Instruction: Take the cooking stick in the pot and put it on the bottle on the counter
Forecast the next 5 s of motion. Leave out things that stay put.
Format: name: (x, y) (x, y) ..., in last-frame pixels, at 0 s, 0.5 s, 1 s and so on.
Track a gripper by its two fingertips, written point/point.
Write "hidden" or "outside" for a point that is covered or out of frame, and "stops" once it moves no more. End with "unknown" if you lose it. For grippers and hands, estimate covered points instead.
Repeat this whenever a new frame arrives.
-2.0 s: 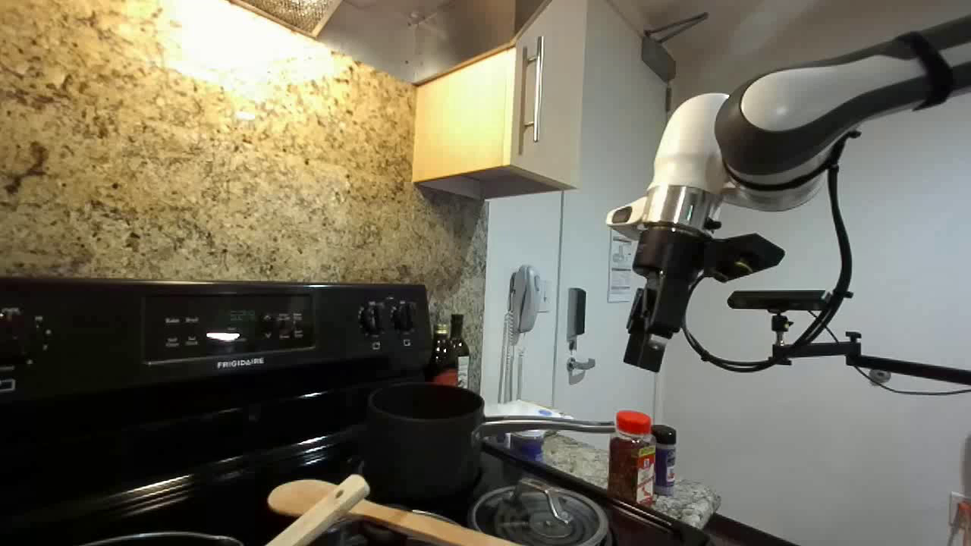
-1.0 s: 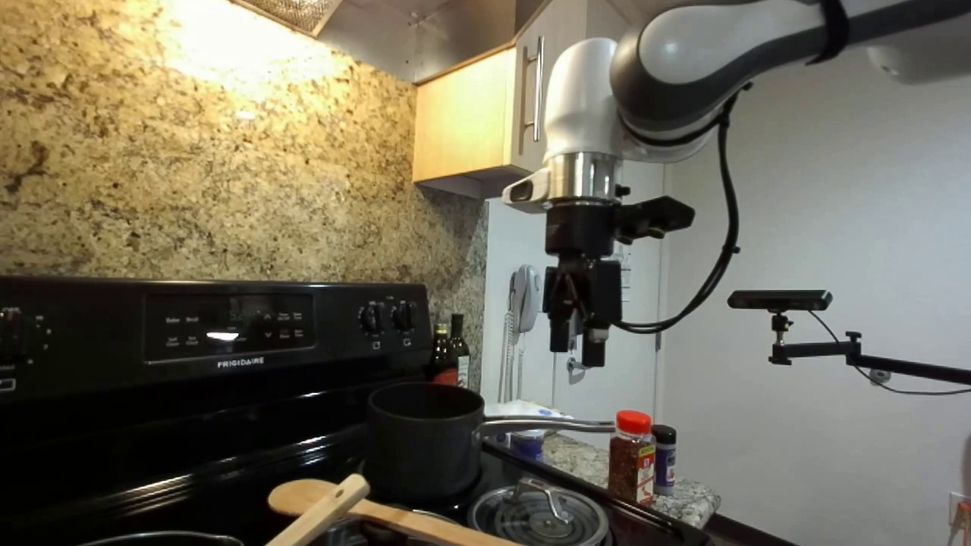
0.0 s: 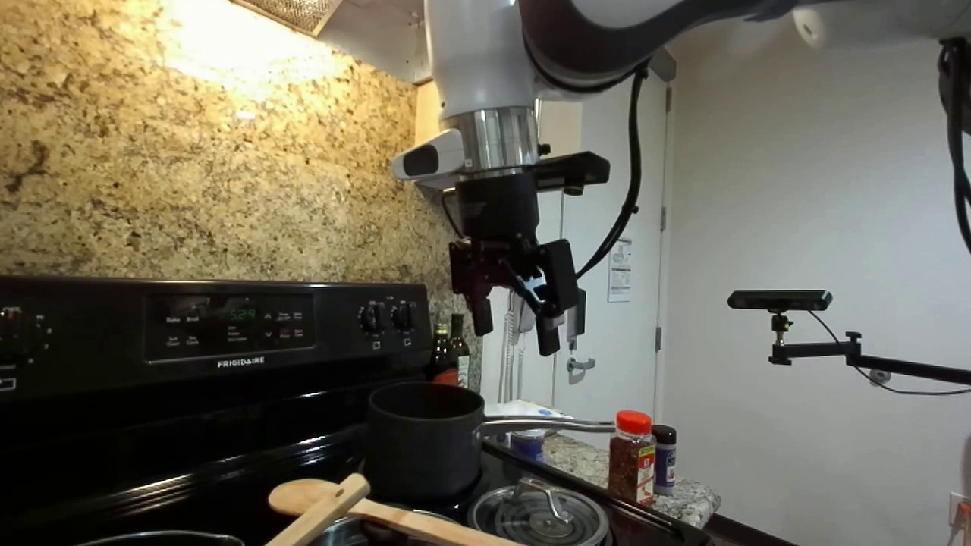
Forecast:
slotted wooden cooking stick: (311, 520) (311, 520) (311, 520) (311, 520) (311, 520) (311, 520) (310, 523) (305, 524) (253, 506) (213, 463) (330, 406)
gripper: (488, 334)/(546, 352) (451, 352)/(510, 375) (406, 405)/(472, 435) (373, 445)/(437, 485) (350, 464)/(395, 514) (336, 482)/(378, 534) (336, 506)/(362, 542) (344, 518)/(357, 536) (343, 477)/(355, 493) (389, 383)/(398, 395) (482, 375)/(489, 384)

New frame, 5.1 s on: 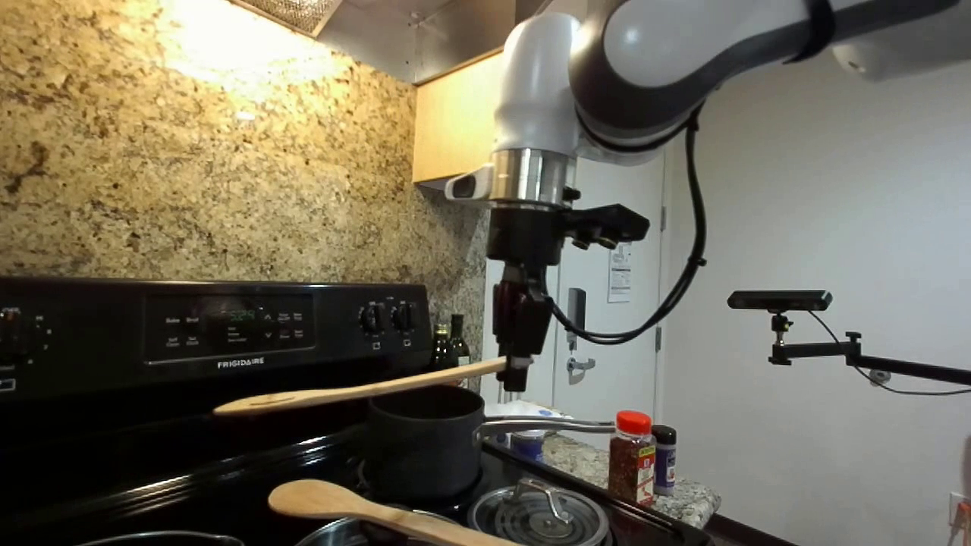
slotted wooden cooking stick: (361, 391) (414, 379) (440, 361) (511, 349) (552, 354) (579, 361) (606, 368) (625, 383) (636, 394) (639, 403) (641, 416)
gripper: (507, 381)/(513, 390) (546, 388)/(552, 396) (555, 375)/(556, 381) (612, 366)/(608, 368) (647, 370)/(641, 371) (647, 371)/(640, 373) (677, 379)/(667, 382) (703, 419)/(693, 422) (708, 425)/(696, 428) (710, 431)/(698, 434) (708, 447)/(697, 451)

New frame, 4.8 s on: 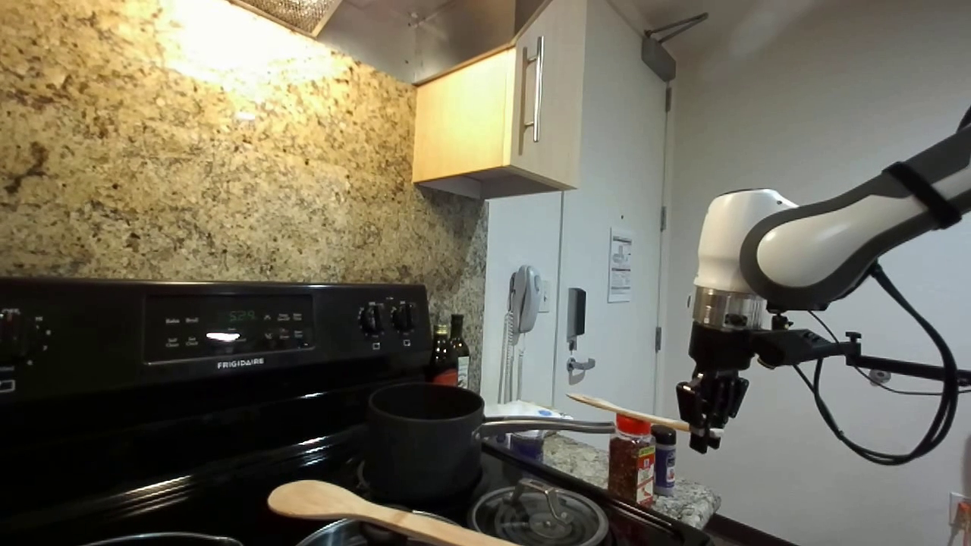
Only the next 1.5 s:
gripper: (710, 445)/(699, 449) (713, 446)/(693, 452) (723, 435)/(685, 446) (736, 377)/(699, 385)

